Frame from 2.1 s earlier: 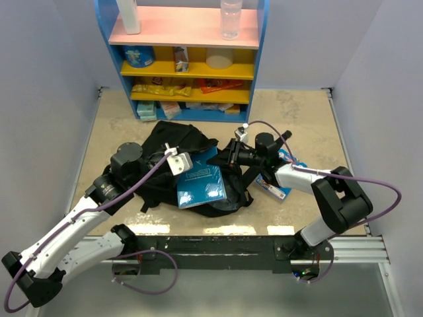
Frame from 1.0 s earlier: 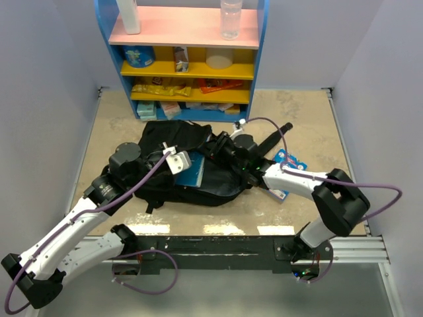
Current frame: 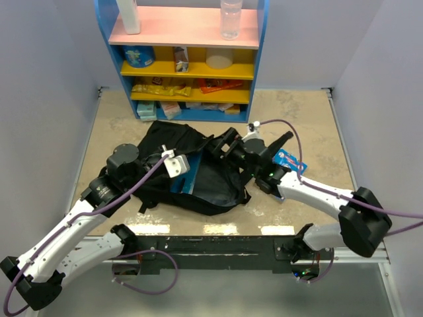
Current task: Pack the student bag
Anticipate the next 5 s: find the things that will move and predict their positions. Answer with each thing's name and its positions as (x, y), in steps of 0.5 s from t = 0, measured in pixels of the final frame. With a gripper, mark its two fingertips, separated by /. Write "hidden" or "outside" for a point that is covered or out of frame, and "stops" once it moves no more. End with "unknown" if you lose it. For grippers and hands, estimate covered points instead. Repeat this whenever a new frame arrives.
bright blue illustrated book: (281, 175) (281, 175) (281, 175) (281, 175) (281, 175) (281, 175) (281, 175) (280, 174) (271, 167) (263, 164) (265, 163)
robot's left gripper: (189, 151)/(189, 151) (190, 151)/(190, 151) (190, 151)/(190, 151) (190, 151)/(190, 151) (189, 151)/(190, 151) (189, 151)/(189, 151) (189, 151)/(189, 151) (189, 151)/(189, 151) (189, 150)/(189, 151) (190, 150)/(190, 151) (195, 130)/(200, 147)
robot's right gripper: (201, 144)/(213, 155) (197, 167)/(197, 167) (198, 171)/(198, 171) (203, 178)/(203, 178) (190, 176)/(190, 176) (202, 165)/(214, 168) (275, 162)/(291, 178) (287, 174)/(302, 190) (275, 158)/(287, 173) (270, 158)/(278, 169) (272, 162)/(283, 176)

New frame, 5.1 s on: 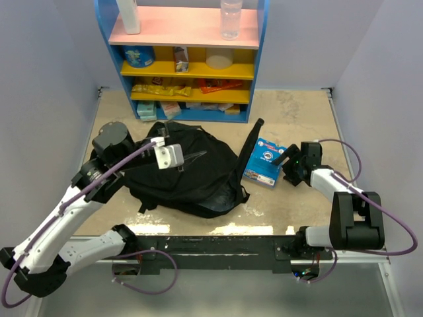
robot's left gripper: (202, 126)/(207, 149) (259, 130)/(260, 148) (257, 149)/(258, 155) (253, 152)/(256, 158) (254, 157)/(256, 161) (256, 158)/(258, 161) (258, 160)/(258, 160) (259, 160)/(259, 160) (249, 150)/(249, 150) (249, 153)/(255, 158) (253, 155)/(253, 155)
robot's right gripper: (272, 162)/(283, 176) (272, 162)/(283, 176) (273, 160)/(285, 174) (272, 160)/(284, 174) (272, 160)/(285, 175) (270, 159)/(282, 173) (268, 154)/(278, 167) (265, 149)/(274, 161) (274, 148)/(286, 161) stops

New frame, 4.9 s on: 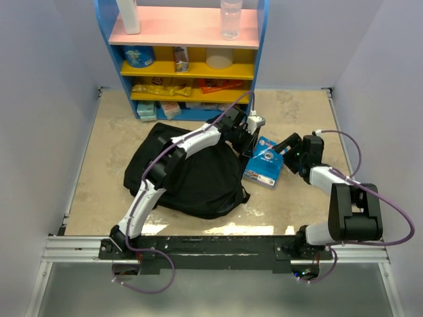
bright blue illustrated book: (265, 162) (266, 162) (266, 163) (266, 163) (265, 163) (262, 162) (264, 161) (263, 160) (261, 160) (268, 153) (270, 153)
robot's left gripper: (252, 156)/(252, 156) (256, 151)/(256, 151) (258, 138)/(262, 144) (251, 147)/(260, 152) (254, 147)/(263, 152) (256, 148)/(257, 148) (262, 143)/(262, 143) (261, 144)/(261, 144) (258, 137)/(266, 150) (229, 146)/(234, 170) (226, 185)/(227, 210)
robot's right gripper: (273, 147)/(284, 160) (274, 153)/(286, 166) (283, 152)/(294, 167) (284, 147)/(294, 162) (274, 147)/(284, 160) (272, 151)/(280, 161) (271, 149)/(281, 161) (268, 155)/(271, 162) (268, 156)/(269, 158) (278, 151)/(279, 153) (279, 149)/(281, 151)

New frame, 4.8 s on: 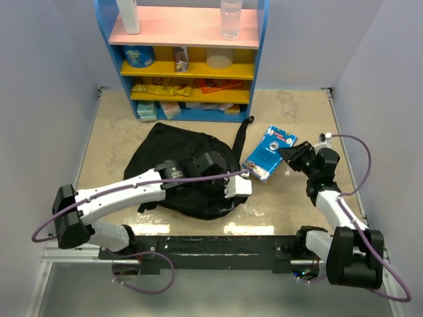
black backpack: (186, 172) (186, 172) (187, 172) (188, 171) (188, 170) (188, 170) (188, 170) (188, 169) (189, 167) (192, 164) (192, 164)
bright blue illustrated book: (270, 153) (270, 154) (269, 148) (243, 152) (221, 174) (206, 181) (197, 177) (188, 173) (189, 162) (195, 159) (203, 161)
robot's left gripper: (223, 184)/(223, 207) (224, 184)/(225, 210) (221, 181)/(221, 181) (199, 138)/(199, 138) (195, 137)/(195, 137) (201, 146)/(201, 146) (201, 149)/(201, 149) (201, 149)/(201, 149) (202, 148)/(202, 148) (202, 146)/(202, 146) (206, 149)/(206, 149)
robot's right gripper: (278, 150)/(280, 151) (279, 151)/(281, 153) (279, 146)/(281, 148) (263, 137)/(264, 138) (226, 169)/(227, 170) (209, 167)/(211, 168) (202, 161)/(203, 162) (192, 155)/(192, 157) (196, 144)/(196, 145) (204, 143)/(205, 144) (215, 151)/(217, 152)

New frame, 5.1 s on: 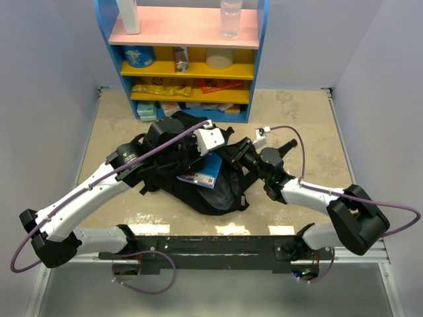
robot's left gripper: (206, 148)/(206, 148) (206, 147)/(206, 147) (206, 148)/(206, 148) (205, 123)/(218, 152) (200, 106)/(215, 129) (194, 161)/(199, 175) (200, 136)/(208, 157) (187, 115)/(198, 130) (183, 123)/(193, 135) stops
robot's right gripper: (215, 148)/(217, 150) (207, 138)/(208, 140) (188, 147)/(195, 153) (225, 152)/(236, 158) (246, 138)/(256, 143) (235, 132)/(248, 136) (220, 128)/(237, 128) (217, 130)/(233, 127) (214, 134)/(229, 129) (215, 129)/(222, 127) (220, 127)/(220, 127)

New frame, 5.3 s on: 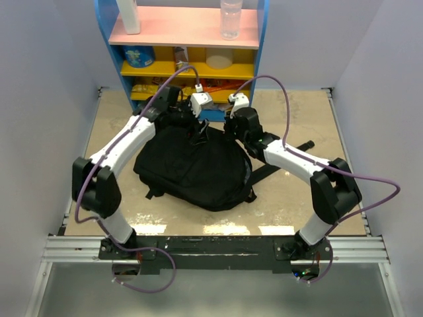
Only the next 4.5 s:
robot's left gripper: (198, 123)/(208, 139) (213, 119)/(217, 136) (220, 131)/(220, 145) (221, 135)/(221, 138) (223, 133)/(223, 135) (224, 129)/(224, 129) stops
robot's right gripper: (225, 127)/(225, 127) (227, 129)/(227, 129) (227, 129)/(227, 129) (233, 132)/(233, 132) (243, 138)/(243, 138) (254, 147)/(254, 147) (238, 146)/(249, 146) (234, 144)/(242, 143) (228, 157)/(237, 158) (231, 151)/(241, 153)

